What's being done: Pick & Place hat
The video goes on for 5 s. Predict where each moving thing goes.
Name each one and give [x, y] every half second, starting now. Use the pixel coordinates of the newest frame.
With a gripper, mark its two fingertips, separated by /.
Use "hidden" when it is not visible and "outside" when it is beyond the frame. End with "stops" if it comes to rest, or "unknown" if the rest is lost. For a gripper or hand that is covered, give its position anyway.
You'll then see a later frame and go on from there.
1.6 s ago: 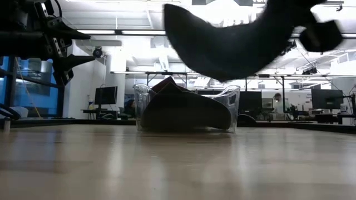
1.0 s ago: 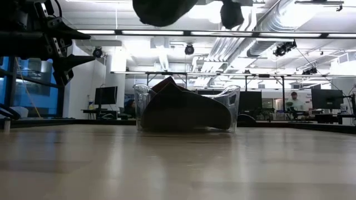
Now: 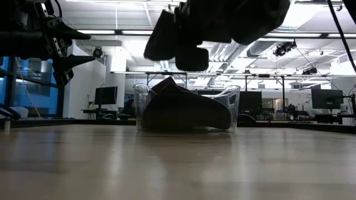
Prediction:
black cap: [175, 32] [176, 40] [175, 45] [171, 45] [167, 45] [168, 47] [168, 31] [175, 17] [188, 13] [198, 14] [202, 17]
robot's right gripper: [179, 38]/[179, 38] [183, 46]/[183, 47] [180, 47]/[181, 47] [177, 50]/[177, 51] [170, 48]/[170, 48] [170, 47]/[171, 47] [175, 36]/[175, 37] outside outside [213, 18]/[214, 19] [214, 19]/[214, 20]

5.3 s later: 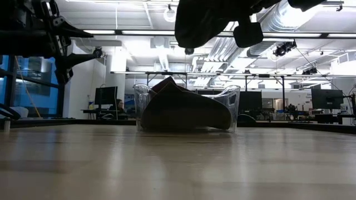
black cap: [203, 16] [199, 14] [196, 14] [191, 13] [188, 12] [188, 11] [188, 11] [187, 11] [187, 11] [196, 28] [193, 37]
robot's left gripper: [96, 55]/[92, 36] [106, 38]/[102, 21] [150, 33]/[153, 15] [163, 30]/[165, 13] [173, 30]/[175, 12] [172, 32]/[174, 16] [179, 34]/[184, 19] [184, 29]/[188, 16] [186, 23]/[186, 23] [186, 24]/[186, 24] [182, 10]/[182, 10]
robot's right gripper: [214, 18]/[214, 19] [210, 18]/[210, 19] [206, 17]/[206, 17] [203, 15]/[203, 15] [198, 14]/[198, 15] [198, 14]/[198, 15] [197, 13]/[197, 14] [196, 13]/[196, 13] [195, 11]/[195, 13] outside/[191, 16] outside/[187, 23]

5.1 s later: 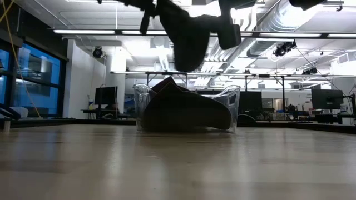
black cap: [192, 38] [186, 22] [187, 23] [205, 32] [215, 62] [210, 72] [214, 89] [211, 85] [205, 82] [192, 79] [170, 83]
robot's left gripper: [181, 9]/[181, 9] outside outside [196, 4]/[196, 4] [206, 39]/[206, 39] [203, 44]/[203, 44] [209, 62]/[209, 62] [204, 65]/[206, 60] [192, 69]/[197, 61] [185, 55]/[185, 55] [151, 73]/[151, 73]
robot's right gripper: outside/[188, 23] outside/[193, 24] outside outside outside outside outside outside [246, 1]/[246, 1] [233, 16]/[233, 16] [225, 20]/[225, 20]

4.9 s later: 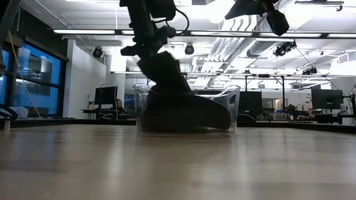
black cap: [171, 83] [166, 86] [165, 87] [165, 87] [165, 86] [166, 84] [164, 84] [161, 84] [160, 84] [161, 83] [166, 87]
robot's left gripper: [156, 71]/[156, 71] [147, 73]/[147, 73] [143, 74]/[148, 73] [143, 74]/[150, 72] [145, 73]/[145, 73] [154, 67]/[154, 67] [154, 67]/[154, 67] [154, 67]/[154, 67] [156, 66]/[156, 66] [159, 42]/[166, 42] [163, 16]/[173, 11]
robot's right gripper: [226, 19]/[226, 19] [208, 38]/[208, 38] [188, 55]/[191, 58] [192, 63]/[195, 65] [187, 75]/[192, 76] [188, 79]/[192, 80] [185, 81]/[189, 81] [182, 81]/[184, 81] [182, 80]/[182, 80] [182, 78]/[182, 78] [200, 67]/[200, 67]

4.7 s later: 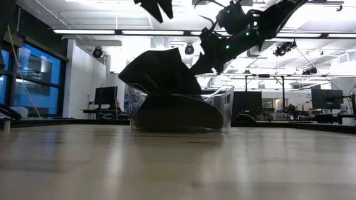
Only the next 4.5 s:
black cap: [162, 82] [169, 90] [176, 98] [181, 103] stops
robot's left gripper: [162, 25]/[172, 22] [164, 16]/[174, 10] [159, 14]/[168, 7] outside outside outside outside [83, 22]/[83, 20] [92, 46]/[92, 45] [91, 59]/[91, 58]
robot's right gripper: [187, 74]/[187, 74] [202, 59]/[202, 59] [199, 80]/[199, 80] [197, 90]/[198, 90] [197, 81]/[198, 83] [212, 16]/[213, 23] outside [256, 18]/[256, 18] [269, 24]/[269, 24] [264, 39]/[264, 39]

